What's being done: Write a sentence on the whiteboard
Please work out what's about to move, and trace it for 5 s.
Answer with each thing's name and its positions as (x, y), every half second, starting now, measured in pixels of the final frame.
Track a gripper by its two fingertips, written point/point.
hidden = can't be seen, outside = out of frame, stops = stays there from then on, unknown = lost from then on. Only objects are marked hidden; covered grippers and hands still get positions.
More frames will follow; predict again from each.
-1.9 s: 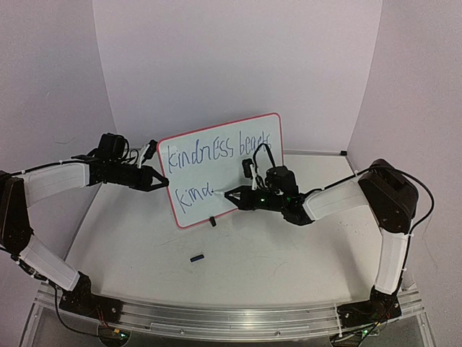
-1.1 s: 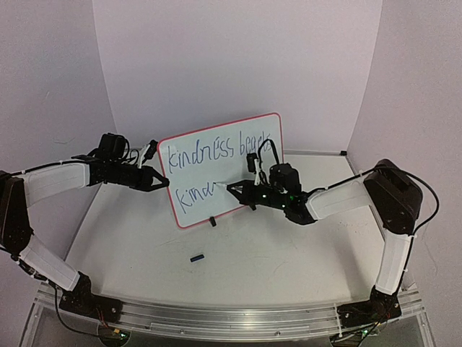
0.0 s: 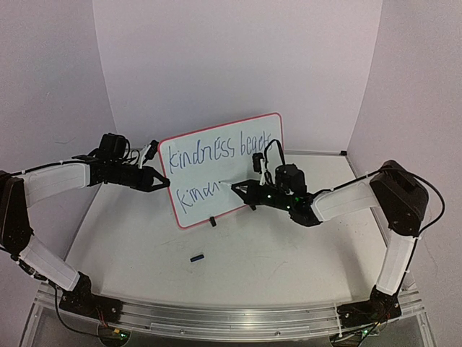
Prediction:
white marker: (238, 188) (238, 189) (241, 186) (239, 184) (238, 188) (241, 194) (247, 185) (249, 184) (249, 181) (246, 185) (251, 191)
right gripper: (231, 188)/(232, 185) (232, 189)/(232, 186) (234, 186)/(235, 183) (233, 184)/(233, 181) (232, 188)/(232, 185) (234, 194)/(235, 191) (240, 185)/(241, 182) (242, 184)/(243, 181) (243, 181)/(243, 178) (240, 185)/(241, 183) (244, 191)/(245, 188)

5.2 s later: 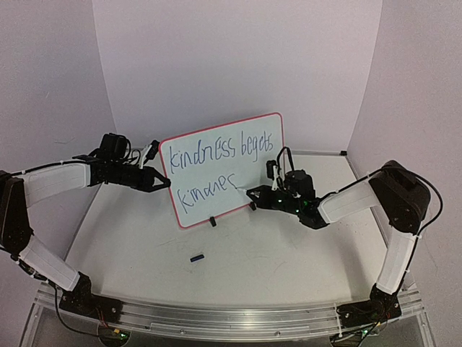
white marker: (253, 194) (250, 194) (254, 187) (258, 180) (256, 181) (257, 185) (258, 189) (261, 191) (258, 193) (265, 190) (266, 192)
right gripper: (246, 194)/(247, 191) (244, 194)/(245, 191) (247, 187)/(248, 184) (252, 180)/(252, 177) (250, 181)/(250, 178) (250, 185)/(251, 182) (252, 189)/(252, 187) (254, 191)/(255, 188) (251, 193)/(252, 190) (258, 190)/(259, 187) (259, 192)/(260, 189)

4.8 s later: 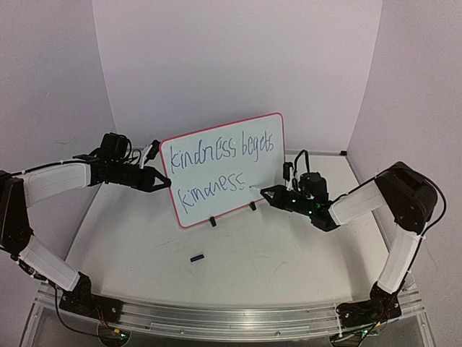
white marker: (266, 193) (265, 191) (267, 188) (280, 173) (287, 175) (292, 179) (296, 187) (293, 202) (289, 205) (287, 207) (286, 209)
left gripper: (170, 184)/(170, 181) (170, 184)/(170, 181) (170, 184)/(170, 181) (170, 184)/(170, 181) (170, 188)/(169, 182) (157, 181)/(157, 176) (152, 184)/(152, 180) (183, 238)/(183, 234) (196, 256)/(196, 252) (204, 260)/(204, 255) (226, 267)/(225, 262)
right gripper: (260, 193)/(261, 190) (258, 191)/(259, 188) (261, 188)/(262, 185) (274, 172)/(275, 169) (282, 174)/(282, 171) (286, 178)/(287, 174) (290, 187)/(291, 184) (287, 202)/(288, 199) (284, 206)/(284, 203) (281, 208)/(282, 205) (280, 210)/(281, 207)

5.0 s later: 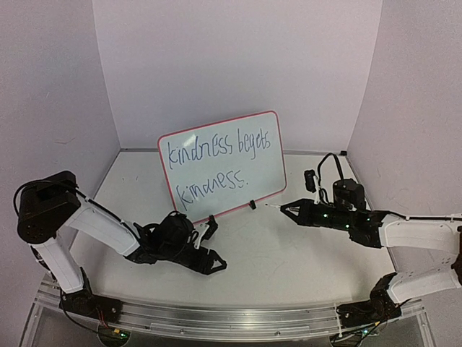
white marker: (286, 209) (288, 206) (290, 205) (292, 205) (292, 207) (292, 207) (289, 211) (285, 215) (279, 220) (264, 235) (254, 245)
left gripper: (226, 267)/(225, 262) (221, 262)/(223, 256) (217, 259)/(221, 252) (214, 262)/(217, 257) (214, 270)/(216, 264) (210, 267)/(212, 262) (211, 267)/(213, 263) (213, 268)/(215, 264) (210, 272)/(213, 267) (213, 271)/(215, 267) (215, 270)/(217, 266)
right gripper: (280, 210)/(281, 207) (282, 207)/(283, 204) (284, 205)/(285, 202) (286, 205)/(287, 202) (286, 207)/(287, 205) (287, 208)/(287, 205) (283, 212)/(283, 209) (279, 216)/(280, 213) (274, 223)/(273, 220) (262, 237)/(261, 233) (253, 247)/(251, 243)

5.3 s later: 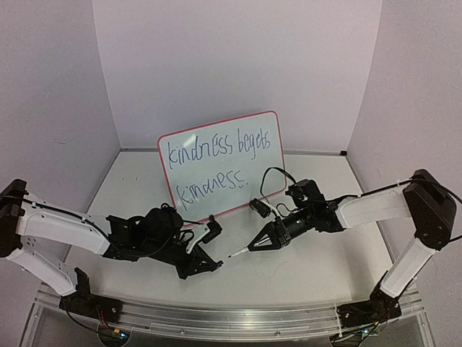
white marker: (250, 247) (246, 251) (244, 252) (243, 252) (241, 251) (240, 250) (240, 249) (241, 248) (241, 249) (240, 253) (239, 257)
left gripper: (216, 270)/(217, 265) (216, 269)/(217, 265) (216, 269)/(218, 265) (217, 268)/(219, 264) (222, 261)/(223, 256) (224, 255)/(220, 245) (225, 264)/(216, 249) (225, 273)/(219, 260) (224, 273)/(222, 266) (224, 275)/(224, 270) (224, 280)/(224, 275)
right gripper: (249, 250)/(248, 247) (245, 253)/(244, 249) (244, 254)/(243, 250) (242, 254)/(241, 251) (240, 254)/(239, 250) (240, 253)/(238, 250) (240, 252)/(238, 249) (240, 251)/(238, 248) (240, 253)/(238, 249) (239, 256)/(238, 253) (238, 260)/(237, 257)

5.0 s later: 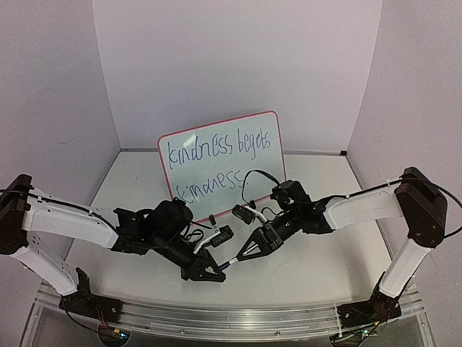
white marker: (239, 257) (237, 258) (236, 259) (229, 255) (206, 243) (184, 230) (164, 225) (153, 218) (158, 209) (163, 209) (163, 209)
dark blue marker cap: (223, 267) (222, 268) (221, 269) (214, 267) (195, 256) (176, 245) (159, 240) (150, 229) (156, 219) (164, 221) (164, 221)
left gripper: (224, 280)/(224, 275) (223, 282)/(224, 277) (221, 284)/(223, 279) (215, 281)/(217, 276) (198, 269)/(199, 264) (180, 256)/(180, 252) (164, 249)/(163, 244) (155, 235)/(153, 231) (158, 216)/(153, 209) (143, 199)/(137, 187) (121, 184)/(118, 171)
right gripper: (238, 260)/(237, 257) (236, 262)/(235, 258) (235, 263)/(233, 259) (240, 255)/(240, 253) (262, 227)/(269, 229) (285, 198)/(298, 205) (308, 187)/(319, 197) (326, 185)/(332, 198) (329, 187)/(334, 201) (331, 186)/(334, 201) (334, 185)/(334, 200)

